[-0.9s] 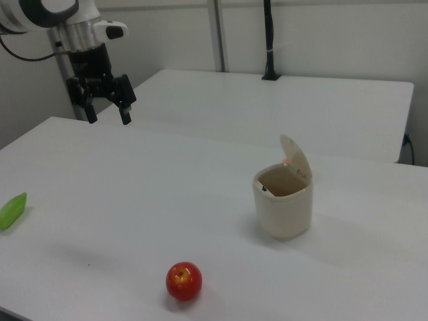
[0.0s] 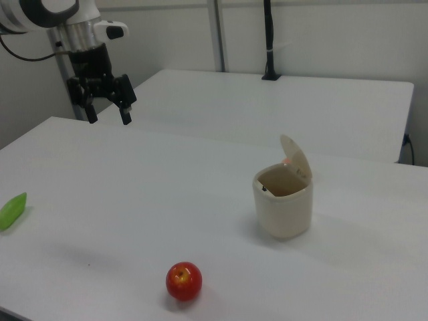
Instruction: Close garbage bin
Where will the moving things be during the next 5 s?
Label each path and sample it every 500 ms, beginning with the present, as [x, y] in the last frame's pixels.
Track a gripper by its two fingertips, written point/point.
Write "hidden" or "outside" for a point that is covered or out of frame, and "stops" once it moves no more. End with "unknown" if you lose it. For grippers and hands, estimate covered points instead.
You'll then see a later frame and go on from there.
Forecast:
gripper: [128, 124]/[98, 123] [128, 124]/[98, 123] [129, 118]/[101, 113] [130, 117]/[103, 112] [121, 121]/[116, 120] [123, 121]/[123, 121] [178, 121]/[178, 121] [233, 113]/[233, 113] [278, 117]/[278, 117] [297, 130]/[297, 130] [299, 138]/[299, 138]

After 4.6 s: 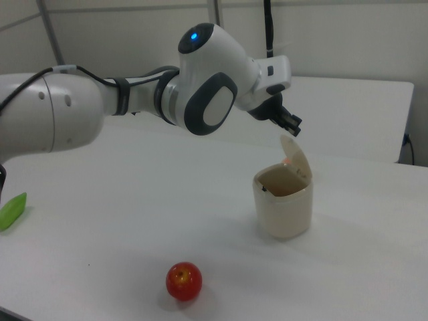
beige garbage bin lid: [296, 158] [292, 163] [288, 168] [285, 174] [283, 178] stops
gripper: [298, 132]/[298, 132] [299, 139]/[299, 139] [289, 158]/[289, 158] [279, 172]/[279, 171] [276, 182]/[276, 182] [276, 186]/[275, 186] [276, 186]/[275, 186] [275, 186]/[275, 186] [241, 157]/[241, 157] [167, 132]/[167, 132] [113, 126]/[112, 126]

